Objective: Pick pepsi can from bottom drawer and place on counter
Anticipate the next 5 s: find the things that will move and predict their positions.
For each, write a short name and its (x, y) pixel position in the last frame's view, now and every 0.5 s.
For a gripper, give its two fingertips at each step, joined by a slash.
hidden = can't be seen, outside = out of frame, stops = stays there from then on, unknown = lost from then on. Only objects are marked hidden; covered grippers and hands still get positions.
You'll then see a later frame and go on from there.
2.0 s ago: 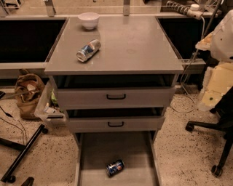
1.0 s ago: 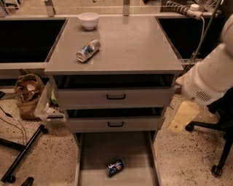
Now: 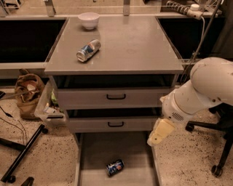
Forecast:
robot gripper with yellow fingers: (150, 144)/(161, 99) (141, 153)/(151, 110) (131, 162)/(140, 121) (122, 167)/(133, 127) (120, 167)/(131, 127) (119, 170)/(131, 132) (117, 176)/(129, 142) (116, 180)/(128, 147) (115, 181)/(127, 149) (113, 181)/(124, 151) (108, 181)/(119, 153)

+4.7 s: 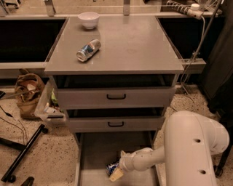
blue pepsi can: (115, 168) (115, 168) (115, 168) (115, 168) (115, 168) (117, 172) (119, 169) (121, 165) (121, 159) (118, 152) (118, 147)
robot gripper with yellow fingers: (111, 180)/(122, 152) (107, 181)/(118, 154) (106, 181)/(116, 156) (105, 179)/(115, 157) (104, 178)/(114, 158) (106, 177)/(112, 163) (107, 173)/(113, 160) (109, 168)/(115, 155) (108, 162)/(113, 149) (105, 155)/(111, 141) (104, 151)/(110, 136)

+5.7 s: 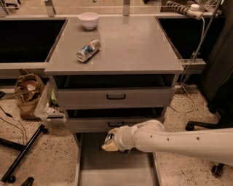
blue pepsi can: (118, 143) (118, 123) (122, 101) (123, 99) (124, 88) (126, 68) (127, 50) (127, 43) (125, 49) (124, 53) (124, 53)
robot gripper with yellow fingers: (103, 147)/(109, 132) (102, 128)/(109, 111) (106, 106)/(112, 88) (106, 104)/(111, 87) (107, 94)/(113, 75) (110, 75)/(116, 55) (112, 57)/(118, 36) (112, 49)/(118, 29) (110, 55)/(115, 36) (108, 58)/(114, 41) (108, 59)/(114, 40)

